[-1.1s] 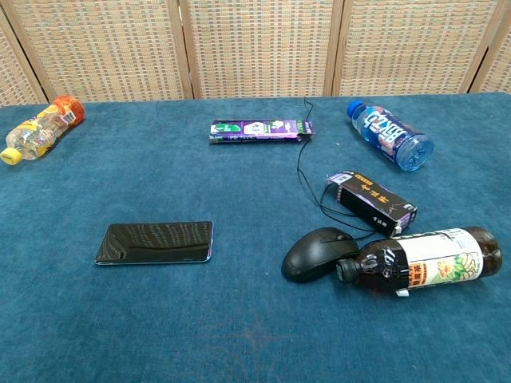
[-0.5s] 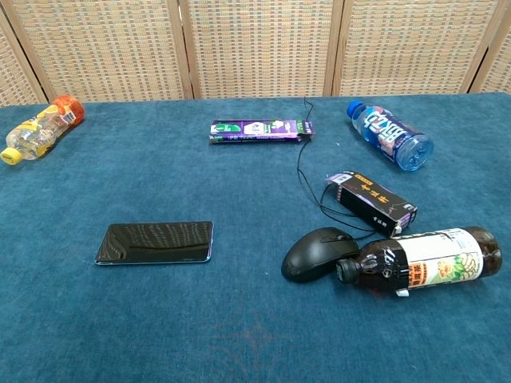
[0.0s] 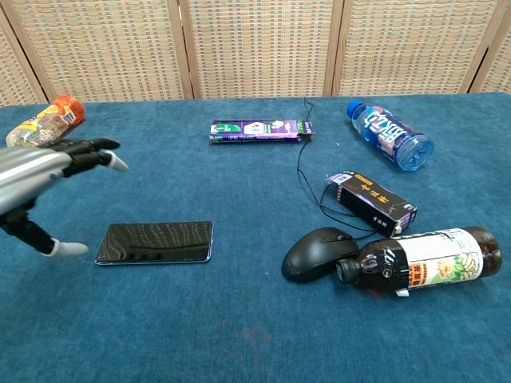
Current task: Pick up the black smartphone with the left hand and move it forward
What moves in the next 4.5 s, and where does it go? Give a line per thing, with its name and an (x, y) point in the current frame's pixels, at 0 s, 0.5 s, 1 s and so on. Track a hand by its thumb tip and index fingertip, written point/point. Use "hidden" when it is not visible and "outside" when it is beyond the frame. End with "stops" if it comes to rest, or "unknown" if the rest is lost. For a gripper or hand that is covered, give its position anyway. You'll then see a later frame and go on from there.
black smartphone with light blue back: (157, 243) (157, 243) (157, 243) (157, 243) (157, 238) (161, 218) (166, 206) (172, 184) (182, 187) (182, 187)
left five-fingered robot hand: (86, 249)/(126, 168) (121, 258)/(153, 197) (151, 267)/(178, 214) (160, 271)/(183, 223) (161, 261)/(179, 224) (161, 229)/(174, 214) (164, 209)/(173, 201) (170, 159)/(176, 156) (167, 154)/(176, 109) outside

